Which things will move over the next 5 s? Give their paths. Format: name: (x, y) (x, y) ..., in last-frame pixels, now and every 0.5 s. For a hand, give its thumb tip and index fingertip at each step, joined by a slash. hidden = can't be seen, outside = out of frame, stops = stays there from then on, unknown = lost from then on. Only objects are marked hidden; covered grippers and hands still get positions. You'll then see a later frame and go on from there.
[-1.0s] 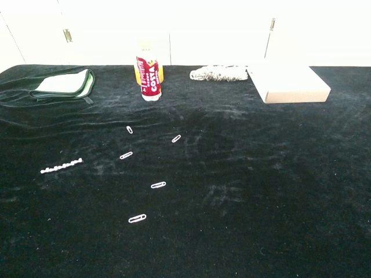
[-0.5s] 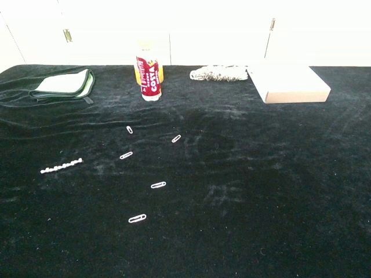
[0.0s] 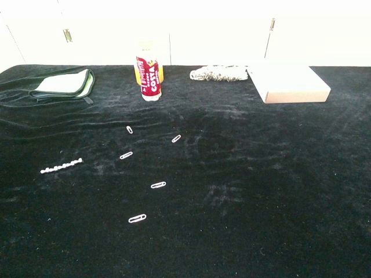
silver magnetic stick: (61, 166) (61, 166) (61, 166) (61, 166) (60, 168) (56, 166) (63, 154) (91, 141) (116, 150) (118, 154) (117, 155)
left robot hand: outside (37, 163)/(31, 152) (60, 168)/(57, 158) (63, 175)/(60, 164) (60, 173)/(57, 167) (54, 169)/(51, 165) (61, 157)/(59, 153) (88, 144)/(86, 139) (113, 153)/(112, 148) (116, 156)/(114, 152) (115, 157)/(113, 152)

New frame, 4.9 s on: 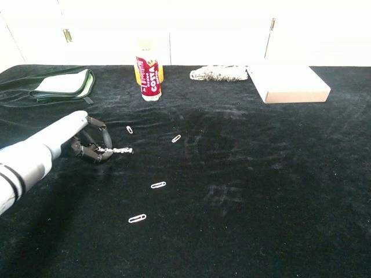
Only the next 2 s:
silver magnetic stick: (114, 150) (128, 173) (120, 164) (99, 154) (76, 147)
white paper clip: (122, 151) (136, 173) (128, 164) (108, 154) (85, 147)
white paper clip: (158, 185) (158, 185) (145, 172) (122, 158) (99, 150)
left robot hand: (112, 152)/(110, 148) (125, 175)/(123, 171) (118, 168)/(115, 162) (97, 158)/(95, 152) (73, 150)/(71, 145)

